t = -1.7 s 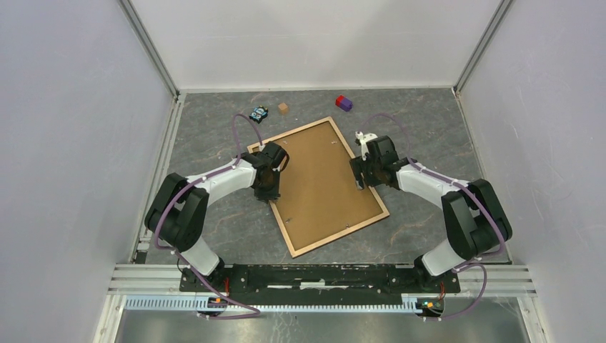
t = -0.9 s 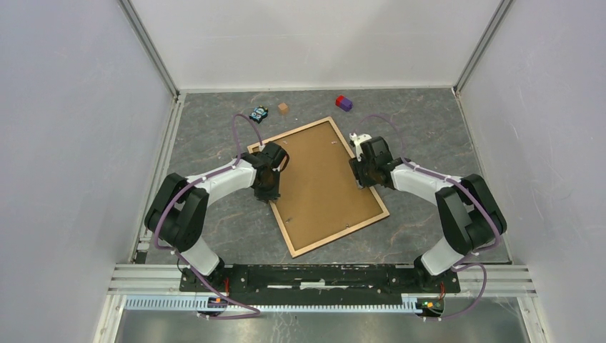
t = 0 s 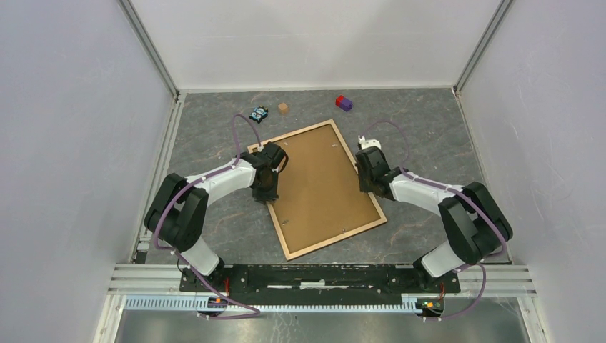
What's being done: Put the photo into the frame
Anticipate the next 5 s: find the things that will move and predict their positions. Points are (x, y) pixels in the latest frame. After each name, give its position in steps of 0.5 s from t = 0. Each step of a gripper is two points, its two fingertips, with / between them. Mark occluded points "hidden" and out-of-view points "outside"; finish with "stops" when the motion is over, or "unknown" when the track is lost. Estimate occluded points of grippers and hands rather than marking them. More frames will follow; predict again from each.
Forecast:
wooden picture frame: (315, 188) (316, 191) (316, 191) (316, 191) (316, 191) (316, 191) (316, 191) (317, 193) (320, 195) (322, 198) (324, 200)
robot's left gripper: (268, 204)/(272, 204) (267, 205)/(272, 206) (268, 205)/(272, 206) (267, 205)/(272, 206) (267, 205)/(272, 206) (267, 205)/(272, 206) (267, 205)/(272, 206) (267, 205)/(272, 206) (269, 205)/(273, 206) (267, 195)/(283, 198) (287, 162)/(306, 166)
robot's right gripper: (363, 184)/(368, 184) (360, 195)/(376, 192) (344, 164)/(366, 160) (343, 153)/(363, 151) (341, 150)/(358, 148) (341, 147)/(353, 146) (346, 146)/(351, 146) (342, 147)/(353, 146) (352, 165)/(361, 163) (362, 172)/(365, 172) (376, 182)/(378, 184)

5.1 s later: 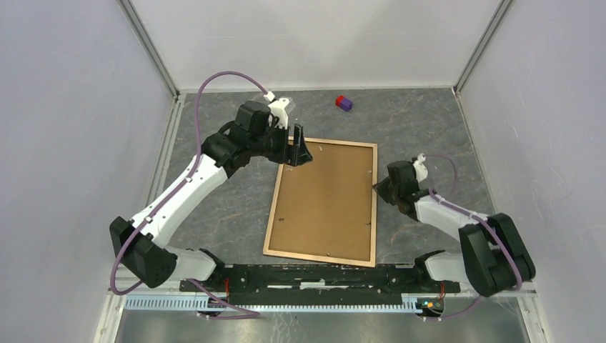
wooden picture frame: (325, 201) (319, 204) (319, 204) (319, 204) (319, 204) (319, 204) (322, 203) (326, 195) (318, 190) stops
robot's left gripper: (293, 153)/(311, 158) (283, 175)/(304, 175) (284, 248)/(298, 237) (295, 258)/(306, 246) (291, 257)/(306, 241) (290, 236)/(311, 223) (300, 183)/(326, 182) (290, 168)/(316, 168) (284, 172)/(310, 171) (263, 233)/(283, 224) (270, 229)/(274, 226)
robot's right gripper: (377, 188)/(379, 190) (365, 191)/(375, 204) (370, 186)/(388, 194) (377, 181)/(395, 189) (374, 191)/(393, 197) (366, 193)/(373, 195) (374, 197)/(376, 198) (380, 202)/(381, 204) (351, 196)/(368, 206) (356, 189)/(376, 190) (363, 190)/(384, 191)

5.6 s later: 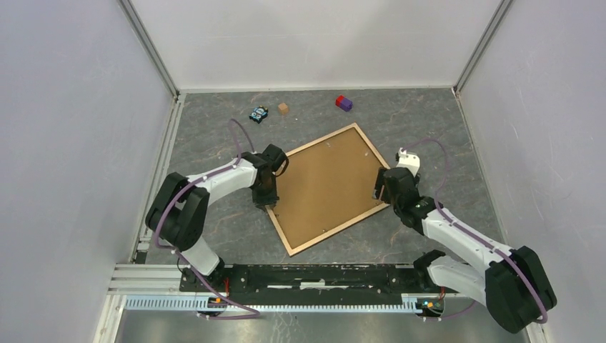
robot's left gripper: (267, 209)/(271, 208) (265, 201)/(269, 201) (260, 194)/(263, 195) (259, 194)/(263, 195) (259, 194)/(263, 195) (259, 194)/(263, 195) (259, 194)/(263, 195) (259, 195)/(263, 195) (260, 195)/(263, 195) (260, 195)/(263, 195) (254, 190)/(268, 192)
robot's right gripper: (378, 187)/(399, 190) (377, 178)/(403, 179) (373, 174)/(396, 174) (378, 176)/(400, 178) stops

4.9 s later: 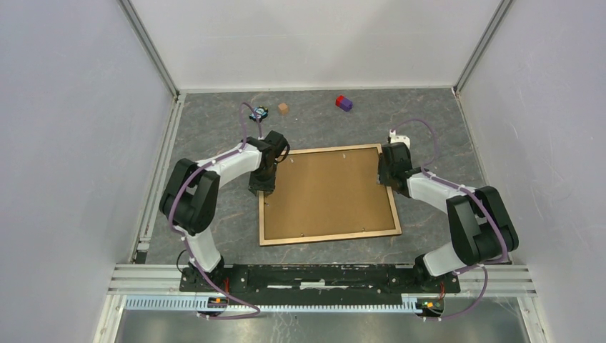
wooden picture frame: (329, 194) (327, 194) (324, 190) (324, 182) (324, 176) (324, 176) (323, 176) (321, 180) (321, 194) stops
robot's left gripper: (257, 194)/(265, 195) (270, 164)/(292, 166) (288, 155)/(308, 159) (286, 149)/(305, 156) (279, 185)/(299, 182) (276, 213)/(293, 201) (289, 205)/(293, 202) (280, 202)/(285, 201) (271, 202)/(275, 203) stops
robot's right gripper: (382, 177)/(395, 178) (387, 186)/(390, 186) (388, 191)/(390, 192) (379, 203)/(381, 204) (356, 213)/(374, 217) (361, 214)/(383, 212) (365, 212)/(387, 209) (369, 202)/(395, 198) (377, 188)/(404, 186) (363, 188)/(389, 191) (362, 199)/(386, 203)

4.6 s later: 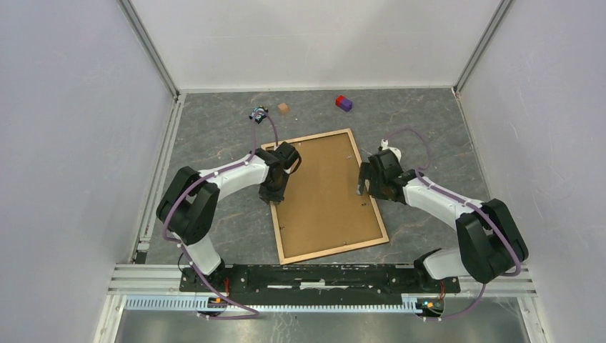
robot's left gripper: (271, 203)/(275, 204) (271, 203)/(275, 204) (271, 203)/(275, 204) (271, 203)/(276, 204) (271, 203)/(276, 204) (271, 203)/(276, 204) (272, 203)/(276, 204) (273, 202)/(278, 204) (273, 203)/(278, 204) (269, 189)/(288, 194) (261, 178)/(283, 182)
robot's right gripper: (361, 191)/(386, 195) (362, 199)/(384, 202) (365, 203)/(385, 206) (369, 203)/(381, 204) (369, 202)/(380, 201) (371, 204)/(383, 202) (374, 204)/(378, 204) (375, 206)/(382, 205) (370, 196)/(383, 194) (370, 189)/(373, 189) (372, 196)/(377, 197)

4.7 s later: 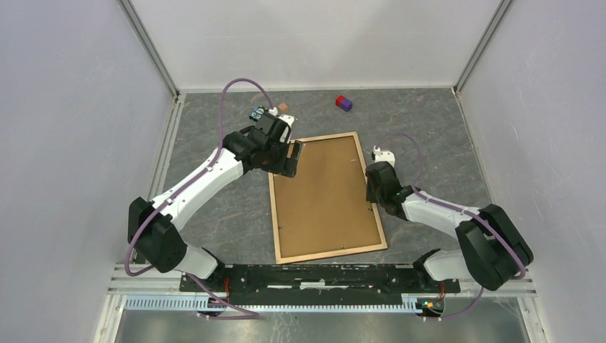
robot's left gripper: (271, 166)/(294, 172) (262, 183)/(281, 187) (265, 191)/(274, 193) (267, 191)/(273, 193) (268, 192)/(273, 193) (268, 192)/(273, 193) (269, 192)/(273, 193) (268, 192)/(273, 193) (273, 194)/(277, 195) (289, 178)/(293, 178) (279, 167)/(298, 167)
robot's right gripper: (372, 191)/(372, 191) (365, 187)/(381, 188) (358, 165)/(376, 170) (359, 162)/(376, 169) (361, 163)/(374, 168) (364, 164)/(373, 166) (367, 164)/(372, 164) (368, 169)/(373, 168) (373, 179)/(377, 179) (382, 192)/(385, 194) (373, 198)/(382, 199)

